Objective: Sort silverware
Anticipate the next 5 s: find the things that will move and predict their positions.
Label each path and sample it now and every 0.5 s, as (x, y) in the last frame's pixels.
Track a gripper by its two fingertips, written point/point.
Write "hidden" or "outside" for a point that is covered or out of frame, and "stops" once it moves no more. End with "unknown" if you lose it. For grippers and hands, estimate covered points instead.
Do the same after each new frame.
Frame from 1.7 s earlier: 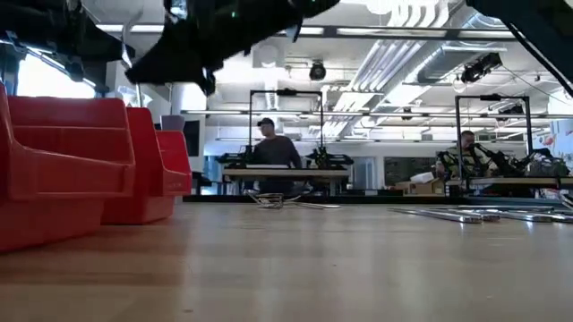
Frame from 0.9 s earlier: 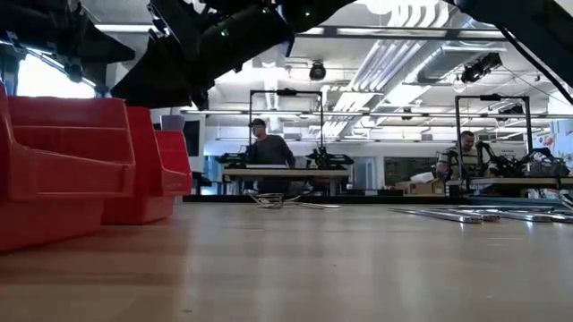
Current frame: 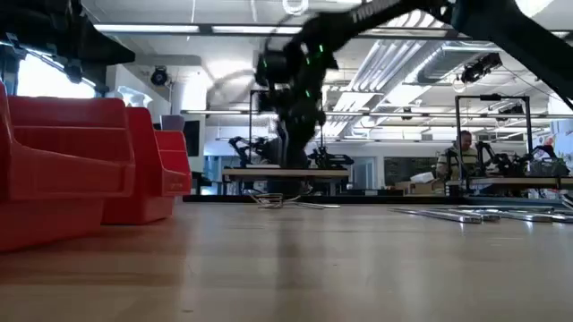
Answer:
silver fork: (296, 203) (296, 203) (296, 203) (303, 203) (329, 205) (325, 205) (314, 205) (302, 205) (303, 202) (313, 197) (322, 192)
silver fork: (285, 203) (285, 203) (285, 203) (288, 203) (301, 204) (300, 204) (295, 204) (291, 205) (295, 206) (305, 207) (314, 209)
silver fork: (276, 201) (276, 201) (276, 201) (279, 202) (292, 204) stops
right gripper: (287, 166)/(295, 165) (296, 192)/(302, 189) (307, 203)/(312, 200) (328, 206)/(333, 204) (351, 207)/(355, 205) (327, 197)/(331, 194) (317, 174)/(322, 171) (307, 151)/(313, 148) (305, 152)/(311, 150) (308, 171)/(315, 169) (312, 189)/(318, 188)

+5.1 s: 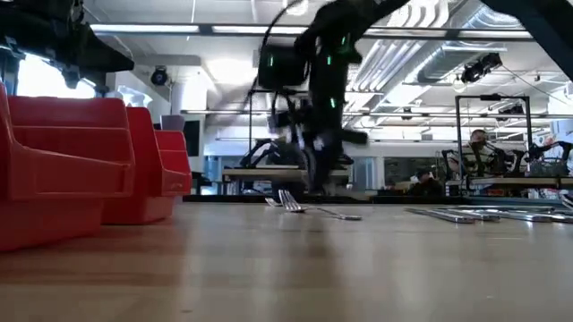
silver fork: (324, 191) (217, 119) (130, 80) hidden hidden hidden hidden hidden hidden hidden hidden
silver fork: (316, 209) (316, 209) (316, 209) (316, 209) (316, 209) (318, 209) (321, 209) (278, 164) (166, 54) (101, 82) hidden
left gripper: (134, 67)/(132, 63) (134, 67)/(132, 63) (134, 67)/(132, 63) (134, 68)/(132, 63) (134, 72)/(131, 68) (133, 76)/(130, 72) stops
right gripper: (312, 193)/(319, 191) (201, 117)/(206, 118) (118, 81)/(123, 85) (115, 84)/(113, 76) (208, 121)/(208, 113) (276, 167)/(281, 164) (294, 196)/(300, 194) (262, 166)/(268, 165) (153, 47)/(158, 51) (97, 89)/(98, 68) (90, 103)/(85, 76)

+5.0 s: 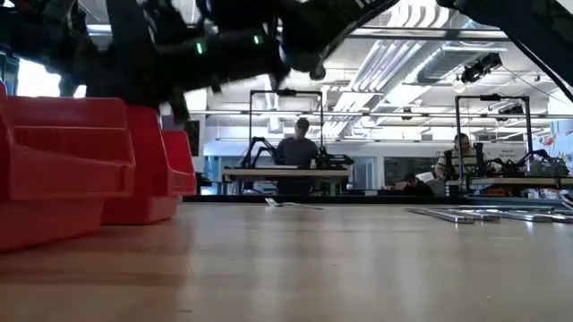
silver fork: (292, 204) (292, 204) (292, 204) (292, 204) (292, 204) (303, 205) (315, 208) (314, 210) (298, 212) (257, 174) (180, 77)
red plastic bin: (108, 168) (108, 168) (108, 168) (108, 168) (108, 168) (108, 168) (108, 168) (105, 168) (96, 168) (91, 167) (91, 167)
right gripper: (90, 103)/(85, 76) (174, 71)/(179, 65) (223, 125)/(229, 120) (271, 179)/(278, 176) (293, 202)/(300, 199) (315, 207)/(320, 205) (337, 213)/(342, 211) (332, 216)/(338, 214) (296, 219)/(302, 216) (243, 175)/(249, 174) (163, 61)/(168, 65)

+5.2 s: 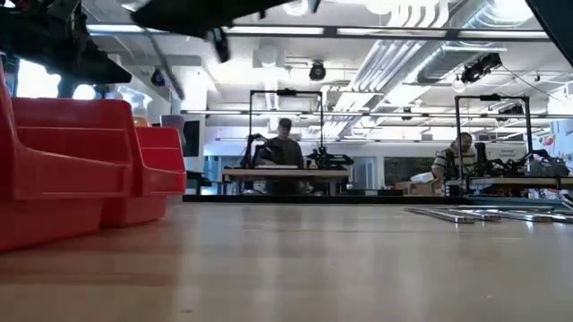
silver fork: (149, 38) (93, 100) hidden hidden hidden hidden hidden hidden hidden hidden hidden
silver spoon: hidden hidden hidden hidden hidden hidden (559, 209) hidden hidden hidden (305, 16)
left gripper: (132, 80)/(129, 75) (132, 80)/(129, 75) (135, 67)/(132, 62) (143, 51)/(140, 45) (165, 25)/(162, 19) outside outside outside outside outside outside
right gripper: (131, 16)/(136, 21) (84, 94)/(90, 98) outside outside outside outside outside outside outside outside outside

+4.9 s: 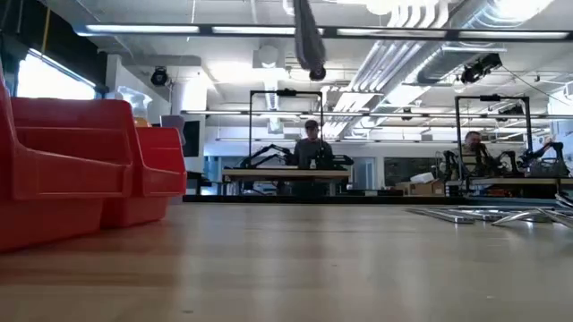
silver spoon: (303, 13) (317, 29) (321, 40) (311, 42) (219, 39) (88, 27) hidden hidden hidden hidden hidden
red plastic bin: (54, 170) (54, 170) (54, 170) (54, 170) (54, 170) (54, 170) (52, 170) (46, 168) (43, 166) (48, 169) (48, 114)
left gripper: outside outside outside outside outside outside outside outside outside (158, 135)/(176, 77) (135, 81)/(155, 46)

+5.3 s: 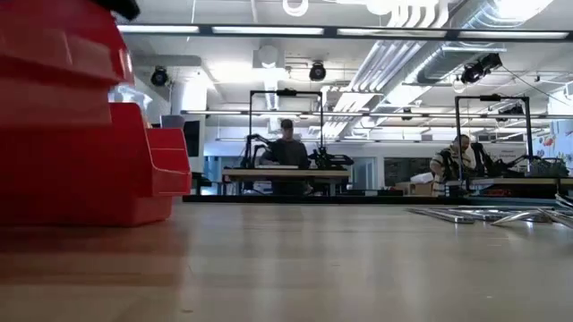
red plastic bin: (45, 58) (49, 98) (47, 169) (50, 167) (58, 163) stops
left gripper: (112, 27)/(134, 15) (124, 59)/(115, 57) (141, 29)/(134, 27) outside outside outside outside outside outside outside outside

